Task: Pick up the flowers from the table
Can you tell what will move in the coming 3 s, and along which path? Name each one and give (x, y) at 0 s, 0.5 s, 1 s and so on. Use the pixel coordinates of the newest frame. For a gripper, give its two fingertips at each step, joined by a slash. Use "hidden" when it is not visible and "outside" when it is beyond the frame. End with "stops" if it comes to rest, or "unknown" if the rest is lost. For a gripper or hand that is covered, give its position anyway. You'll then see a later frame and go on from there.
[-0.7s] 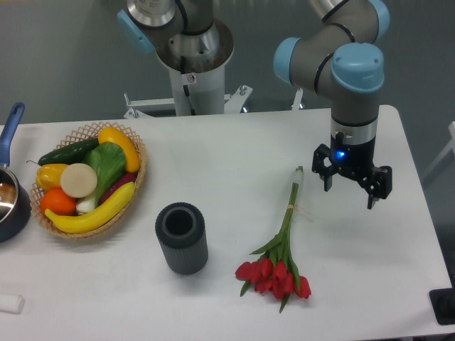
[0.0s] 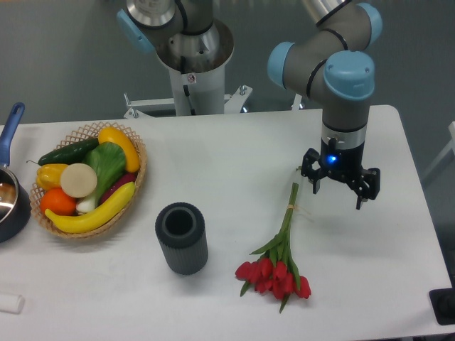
red tulip bouquet: (279, 252) (279, 252) (279, 252) (279, 252) (279, 252) (279, 254) (300, 271)
gripper: (357, 205)/(318, 191) (338, 211)/(299, 201) (316, 218)/(279, 205) (300, 233)/(266, 217) (292, 234)/(275, 226) (292, 233)/(289, 231) (311, 244)/(311, 244)

